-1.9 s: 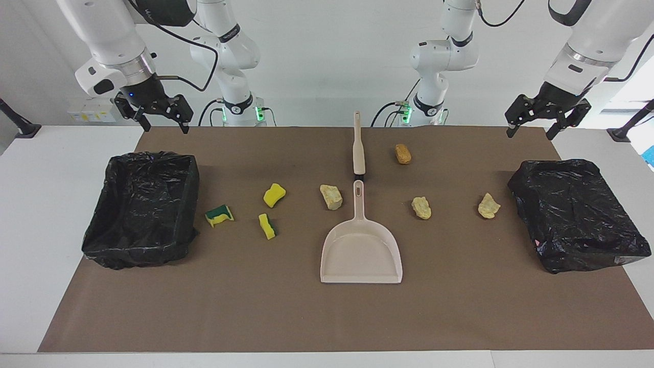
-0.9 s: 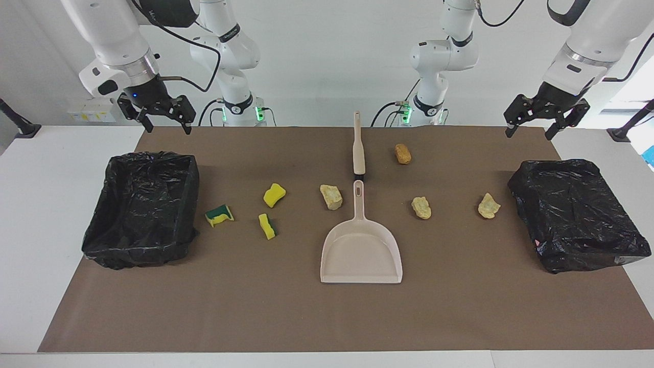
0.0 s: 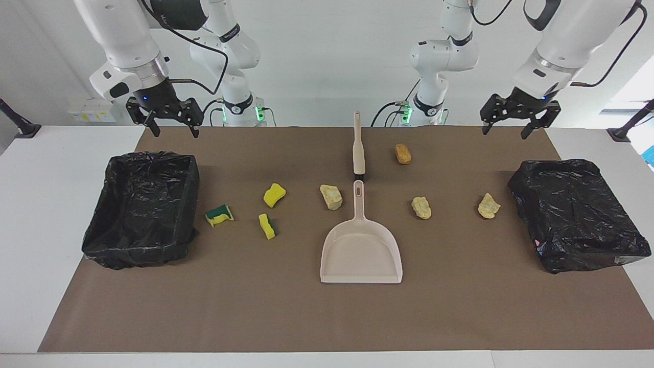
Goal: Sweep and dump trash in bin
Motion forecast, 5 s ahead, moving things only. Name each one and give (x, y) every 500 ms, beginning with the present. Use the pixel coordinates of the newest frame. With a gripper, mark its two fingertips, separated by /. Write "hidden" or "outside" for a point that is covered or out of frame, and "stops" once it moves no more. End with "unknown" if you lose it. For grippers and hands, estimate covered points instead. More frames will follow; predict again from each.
beige hand brush: (359, 149) (359, 149) (359, 149) (359, 149) (359, 149) (359, 149) (359, 149) (359, 149) (374, 153) (413, 166) (471, 182)
robot's left gripper: (489, 132)/(525, 135) (421, 128)/(452, 132) (379, 121)/(407, 125) (351, 124)/(376, 127) (346, 132)/(370, 133) (348, 132)/(367, 134) (347, 130)/(364, 131) (353, 130)/(361, 130) (359, 127)/(366, 126) (396, 140)/(403, 138) (457, 159)/(464, 157)
robot's right gripper: (159, 134)/(195, 135) (162, 132)/(197, 133) (164, 146)/(200, 146) (205, 187)/(240, 184) (221, 192)/(254, 190) (221, 190)/(254, 188) (221, 190)/(254, 188) (222, 189)/(255, 187) (222, 189)/(255, 187) (245, 187)/(278, 185) (314, 185)/(344, 184)

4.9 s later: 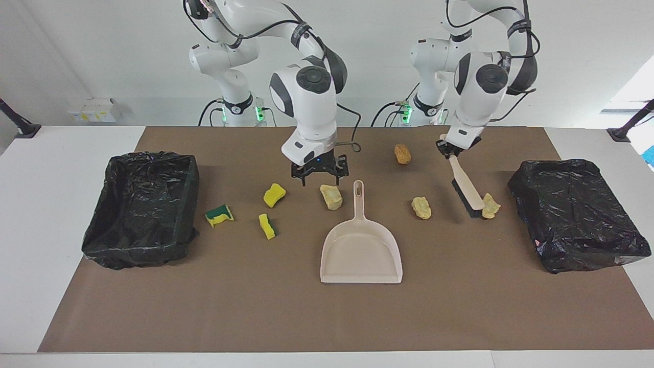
beige dustpan: (361, 243) (361, 243) (361, 243) (362, 245) (360, 245) (337, 234) (333, 210) (335, 193) (339, 194) (350, 198) (353, 200)
beige hand brush: (464, 181) (506, 187) (511, 189) (501, 190) (470, 190) (441, 184) (447, 178) (454, 179) (447, 190) (425, 190) (397, 182)
croissant piece: (488, 206) (488, 206) (488, 206) (486, 206) (455, 201) (426, 196) (421, 195) (422, 195) (422, 195) (410, 194) (386, 190)
pale bread piece: (421, 208) (421, 208) (421, 208) (421, 208) (421, 208) (414, 209) (413, 210) (413, 210) (413, 210) (408, 211) (379, 208)
robot's left gripper: (447, 157)/(454, 155) (488, 165)/(495, 163) (493, 167)/(501, 165) (491, 166)/(498, 165) (463, 165)/(470, 164) (434, 158)/(441, 159) (442, 143)/(449, 142) (440, 155)/(447, 154) (436, 166)/(443, 165) (419, 167)/(426, 167) (393, 159)/(400, 160)
robot's right gripper: (304, 184)/(335, 184) (343, 198)/(371, 197) (350, 199)/(369, 198) (350, 201)/(359, 201) (346, 202)/(356, 201) (306, 188)/(316, 185) (295, 176)/(300, 169) (292, 184)/(293, 175) (296, 189)/(296, 181) (309, 193)/(308, 185) (311, 196)/(311, 187)

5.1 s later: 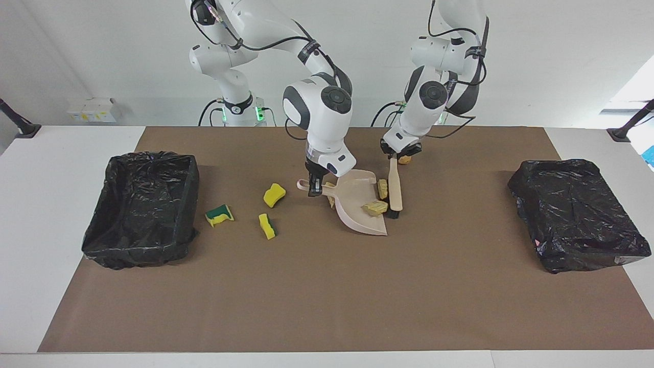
beige dustpan: (354, 200) (354, 201) (355, 203) (353, 203) (351, 196) (350, 195) (350, 194) (336, 190) (324, 191) (335, 192) (336, 191)
beige hand brush: (393, 181) (387, 171) (401, 156) (414, 141) (403, 139) (400, 162) (395, 178) (398, 165) (399, 155) (385, 164) (381, 169)
croissant piece: (383, 189) (366, 190) (367, 191) (363, 189) (361, 183) (361, 183) (361, 182) (347, 179) (334, 179) (345, 181) (346, 180)
pale bread piece: (375, 208) (367, 210) (371, 213) (370, 211) (367, 203) (367, 202) (368, 201) (354, 199) (343, 200) (355, 201) (356, 200)
pale bread piece: (334, 195) (334, 195) (334, 195) (331, 196) (329, 193) (329, 193) (329, 193) (321, 193) hidden (317, 195) (318, 194)
brown bread roll: (403, 153) (403, 153) (403, 153) (403, 153) (401, 154) (384, 166) (383, 171) (382, 170) (385, 168) (376, 177) (372, 181)
robot's left gripper: (390, 158)/(397, 159) (371, 152)/(377, 152) (378, 136)/(384, 133) (393, 118)/(398, 114) (380, 123)/(385, 118) (376, 150)/(380, 146) (371, 164)/(376, 160) (375, 150)/(380, 146) (377, 137)/(382, 133) (364, 148)/(369, 145) (361, 152)/(367, 149)
robot's right gripper: (312, 196)/(312, 188) (313, 200)/(313, 192) (313, 202)/(313, 194) (311, 204)/(310, 196) (310, 199)/(308, 192) (310, 199)/(308, 192) (311, 198)/(309, 190) (298, 192)/(296, 184) (284, 190)/(283, 182) (296, 195)/(294, 187) (296, 195)/(295, 187)

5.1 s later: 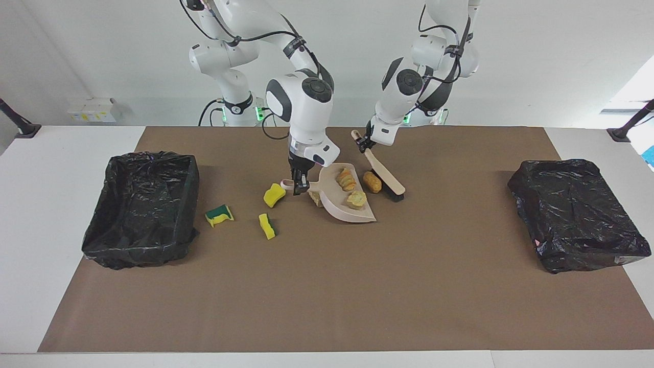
beige dustpan: (336, 191) (343, 191) (346, 195) (347, 197) (349, 202) (337, 202) (304, 196) (243, 188) (175, 181) (125, 179) (102, 179)
beige hand brush: (381, 170) (366, 169) (359, 167) (374, 155) (378, 139) (369, 130) (360, 130) (360, 136) stops
croissant piece: (346, 180) (344, 177) (343, 180) (350, 183) (355, 185) (347, 184) (314, 177) (259, 168) (194, 163) (148, 163) (135, 168)
pale bread piece: (356, 199) (358, 202) (363, 209) (363, 214) (364, 219) (350, 221) (315, 217) (256, 208) (187, 202) (135, 200) (121, 204)
brown bread roll: (372, 181) (358, 185) (356, 190) (368, 193) (373, 194) (363, 195) (329, 189) (271, 180) (205, 176) (159, 179) (155, 189)
robot's left gripper: (361, 152)/(367, 149) (348, 149)/(354, 147) (342, 146)/(348, 144) (358, 133)/(365, 131) (368, 117)/(375, 115) (362, 113)/(369, 112) (352, 114)/(358, 113) (351, 117)/(357, 116) (344, 122)/(362, 121) (354, 147)/(380, 147) (421, 149)/(452, 150)
robot's right gripper: (297, 195)/(295, 187) (303, 196)/(301, 189) (306, 200)/(304, 193) (305, 202)/(304, 194) (306, 204)/(306, 196) (293, 209)/(293, 201) (250, 199)/(252, 190) (191, 191)/(193, 181) (119, 181)/(123, 172) (61, 168)/(66, 159) (34, 158)/(40, 148)

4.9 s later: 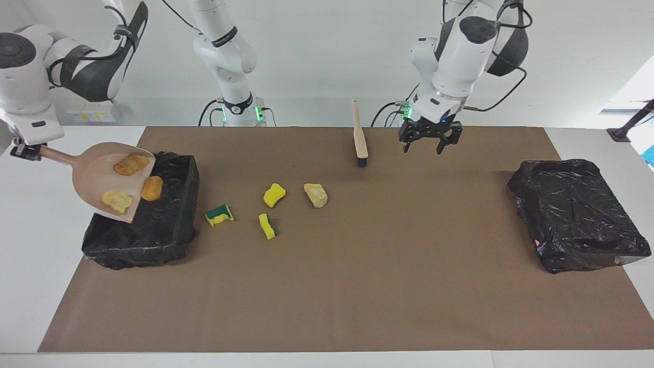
beige dustpan: (102, 179) (103, 180) (106, 176) (136, 177) (168, 198) (217, 215) (288, 223) (346, 235) (375, 241) stops
croissant piece: (131, 165) (155, 185) (161, 190) hidden hidden (161, 190) stops
pale bread piece: (116, 200) (145, 219) (142, 217) (137, 217) hidden (137, 217) stops
brown bread roll: (152, 188) (166, 193) (169, 195) (169, 195) hidden (169, 195) stops
robot's left gripper: (409, 150)/(440, 152) (462, 138)/(497, 141) (488, 121)/(524, 124) (498, 117)/(536, 120) (498, 116)/(536, 120) (499, 116)/(537, 120) (503, 117)/(541, 119) (503, 117)/(541, 119) (503, 116)/(541, 119) (501, 113)/(538, 116) (493, 119)/(530, 122)
robot's right gripper: (34, 158)/(40, 149) (37, 158)/(42, 148) (30, 148)/(35, 138) (72, 149)/(79, 140) (119, 156)/(131, 150) (186, 164)/(198, 160) (272, 172)/(283, 171) (335, 188)/(345, 187) (365, 199)/(375, 198) (349, 196)/(379, 196) (291, 193)/(325, 188)

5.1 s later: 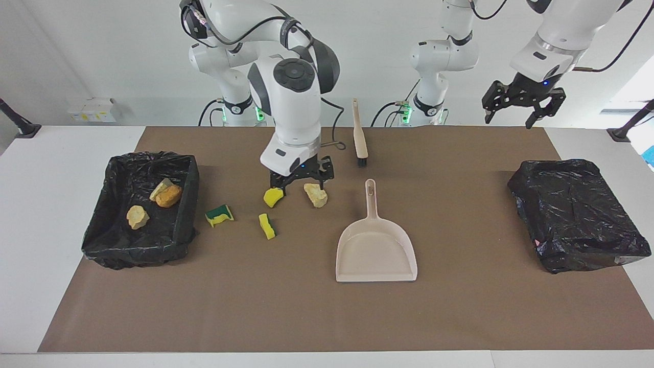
beige dustpan: (375, 241) (375, 241) (375, 241) (375, 241) (375, 241) (377, 244) (384, 246) (390, 240) (396, 229) (398, 226) (393, 222)
robot's left gripper: (488, 122)/(526, 126) (414, 159)/(446, 164) (374, 188)/(403, 191) (364, 203)/(393, 205) (360, 206)/(387, 208) (371, 210)/(381, 211) (394, 206)/(403, 208) (421, 209)/(427, 216) (427, 204)/(431, 213) (433, 206)/(436, 214) (426, 204)/(429, 212)
robot's right gripper: (283, 194)/(317, 188) (207, 194)/(245, 188) (132, 178)/(174, 178) (106, 151)/(145, 155) (119, 131)/(156, 134) (125, 132)/(161, 134) (125, 132)/(161, 134) (125, 132)/(161, 134) (126, 132)/(163, 134) (174, 132)/(209, 130) (255, 127)/(285, 123)

